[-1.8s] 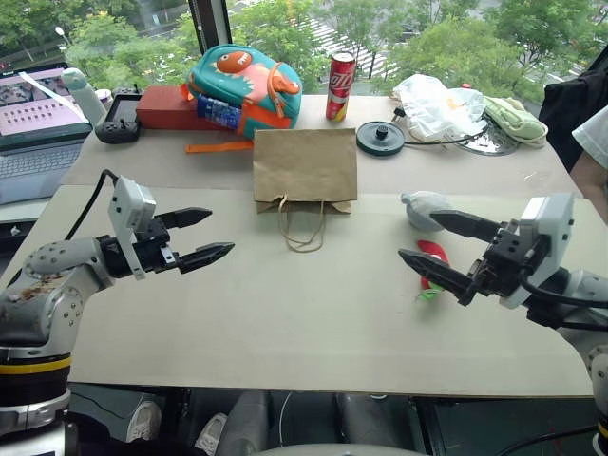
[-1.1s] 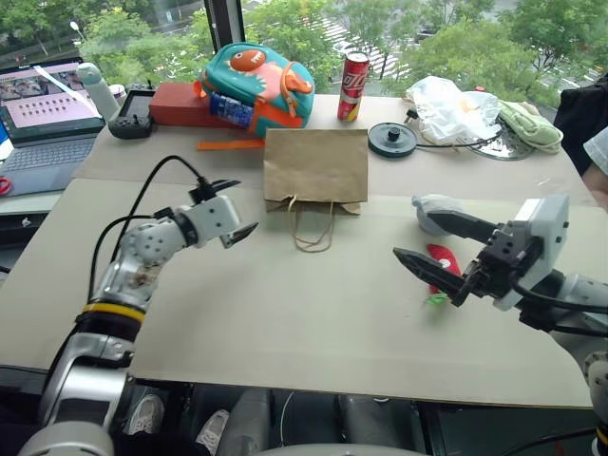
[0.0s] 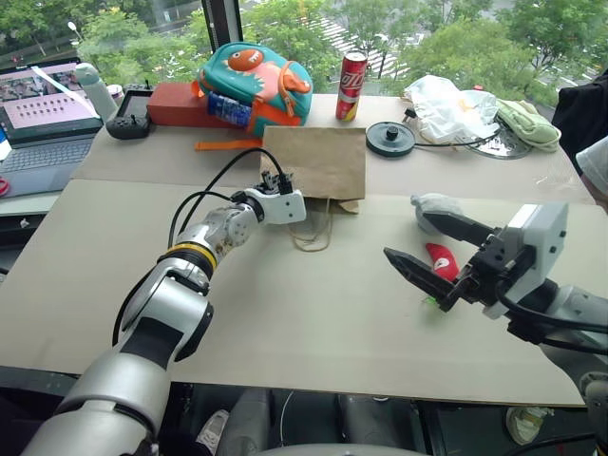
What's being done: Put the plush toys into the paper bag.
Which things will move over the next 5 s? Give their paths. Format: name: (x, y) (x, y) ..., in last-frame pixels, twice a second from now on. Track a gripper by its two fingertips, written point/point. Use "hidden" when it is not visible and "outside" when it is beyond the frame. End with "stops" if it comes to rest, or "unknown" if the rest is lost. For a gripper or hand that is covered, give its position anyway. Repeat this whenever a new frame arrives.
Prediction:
brown paper bag: (313, 170) (314, 169) (318, 198) (314, 202) (322, 197) (327, 191) (328, 186) (327, 179) (313, 185) stops
left gripper: (292, 176)/(295, 187) (291, 175)/(294, 180) (285, 197)/(287, 202) (286, 196)/(287, 201) (295, 192)/(297, 196) (299, 182)/(301, 187) (294, 171)/(296, 176) (291, 176)/(293, 180) (286, 180)/(288, 185) stops
right gripper: (422, 214)/(384, 249) (422, 211)/(382, 246) (401, 233)/(363, 257) (368, 237)/(354, 243) (349, 231)/(342, 234) (340, 229)/(335, 233) (341, 232)/(336, 236) (354, 224)/(348, 228) (407, 209)/(393, 216) (436, 204)/(412, 213) (440, 204)/(411, 215)

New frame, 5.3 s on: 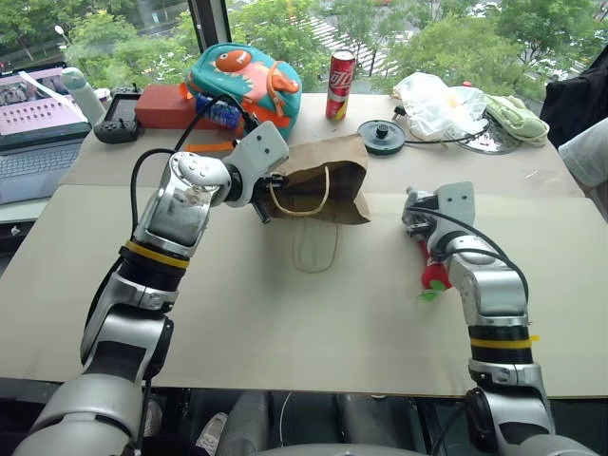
brown paper bag: (314, 180) (313, 180) (318, 175) (326, 171) (334, 173) (335, 165) (331, 168) (325, 182) (325, 192) (332, 195) (332, 197)
grey garlic plush toy: (426, 210) (390, 200) (351, 220) (347, 204) (361, 190) (350, 180) (337, 181) (325, 191) (321, 197) (326, 197) (325, 200)
left gripper: (288, 177)/(289, 181) (289, 177)/(290, 181) (293, 166)/(294, 171) (299, 168)/(300, 173) (305, 172)/(306, 177) (307, 176)/(308, 180) (303, 176)/(304, 181) (295, 178)/(296, 183) (297, 183)/(298, 188) (308, 186)/(308, 191) (308, 193)/(309, 198)
right gripper: (432, 203)/(409, 214) (394, 191)/(376, 204) (358, 215)/(342, 229) (356, 196)/(339, 210) (366, 180)/(351, 193) (354, 170)/(340, 183) (341, 171)/(327, 183) (328, 182)/(313, 193) (349, 194)/(323, 205) (415, 213)/(372, 224) (448, 243)/(422, 260)

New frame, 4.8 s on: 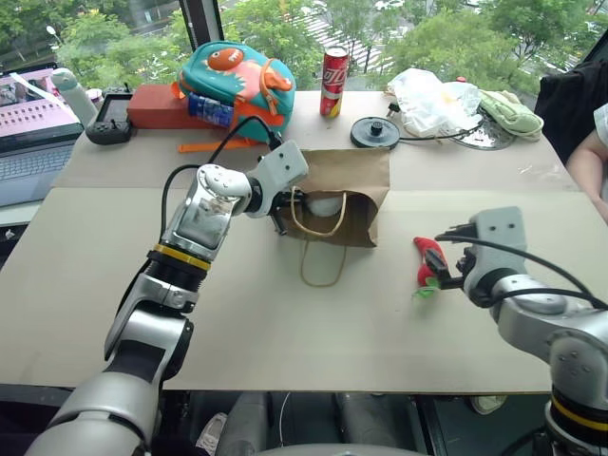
brown paper bag: (331, 197) (334, 199) (332, 197) (334, 198) (341, 193) (344, 185) (340, 177) (344, 190) stops
grey garlic plush toy: (324, 199) (328, 201) (325, 200) (328, 202) (333, 201) (333, 197) (331, 192) (336, 197) (339, 199) stops
red chili plush toy: (430, 266) (427, 268) (429, 268) (343, 256) hidden hidden (347, 197) (350, 213) stops
left gripper: (306, 194)/(307, 199) (311, 192)/(312, 197) (308, 192)/(309, 197) (311, 194)/(312, 199) (314, 198)/(315, 202) (320, 197)/(321, 202) stops
right gripper: (454, 233)/(427, 251) (440, 259)/(414, 274) (439, 259)/(421, 269) (351, 248)/(331, 256) (374, 197)/(365, 205) (368, 187)/(357, 197) (353, 182)/(340, 193) (357, 218)/(329, 230) (336, 246)/(305, 263) (330, 263)/(319, 270) (344, 248)/(338, 252)

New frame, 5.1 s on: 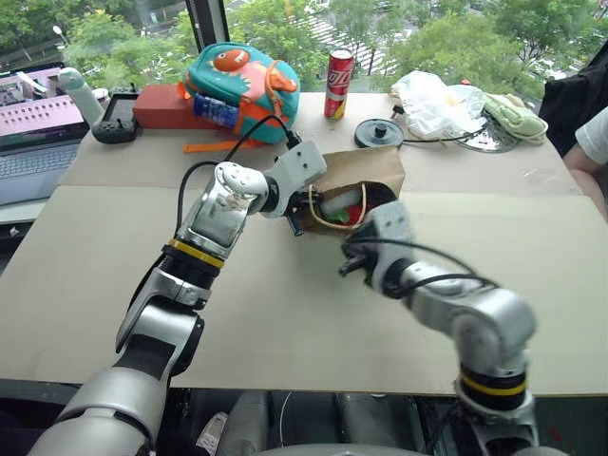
brown paper bag: (348, 191) (372, 178) (362, 187) (350, 189) (339, 191) (338, 191) (339, 191) (334, 190) (338, 188) stops
grey garlic plush toy: (342, 199) (359, 199) (348, 207) (339, 206) (333, 205) (333, 205) (333, 205) hidden hidden hidden hidden
red chili plush toy: (351, 214) (381, 189) (364, 196) (348, 190) (334, 185) (332, 185) (332, 185) (328, 184) hidden hidden hidden
left gripper: (322, 195)/(323, 199) (336, 181)/(336, 186) (331, 185)/(332, 190) (335, 179)/(336, 185) (333, 172)/(335, 179) (279, 171)/(296, 182) (289, 191)/(307, 213) (297, 209)/(316, 237) (303, 211)/(322, 235) (305, 211)/(322, 227) (313, 211)/(323, 218)
right gripper: (348, 243)/(342, 247) (386, 188)/(380, 191) (394, 178)/(381, 185) (404, 146)/(373, 162) (414, 115)/(368, 139) (406, 170)/(376, 185) (374, 196)/(359, 206) (329, 195)/(322, 199) (314, 194)/(307, 198) stops

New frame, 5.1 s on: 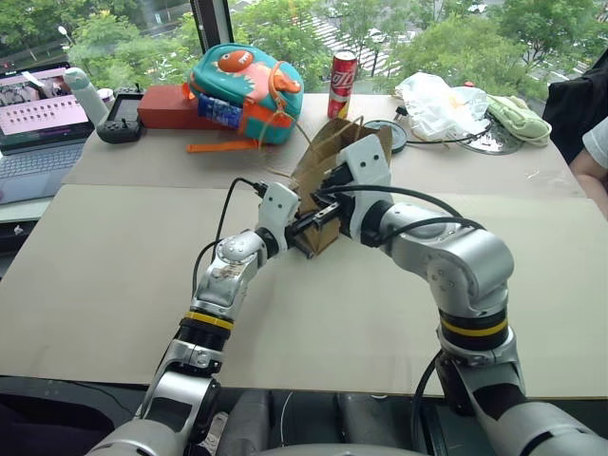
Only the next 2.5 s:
brown paper bag: (337, 185) (329, 154) (312, 235) (313, 260) (316, 263) (318, 267)
left gripper: (314, 211)/(323, 217) (299, 186)/(303, 189) (266, 247)/(268, 251) (261, 257)/(261, 273) (255, 245)/(252, 277) (249, 232)/(244, 281)
right gripper: (316, 191)/(310, 195) (369, 187)/(360, 191) (480, 157)/(474, 163) (459, 179)/(454, 185) (436, 210)/(431, 215) (412, 240)/(408, 245)

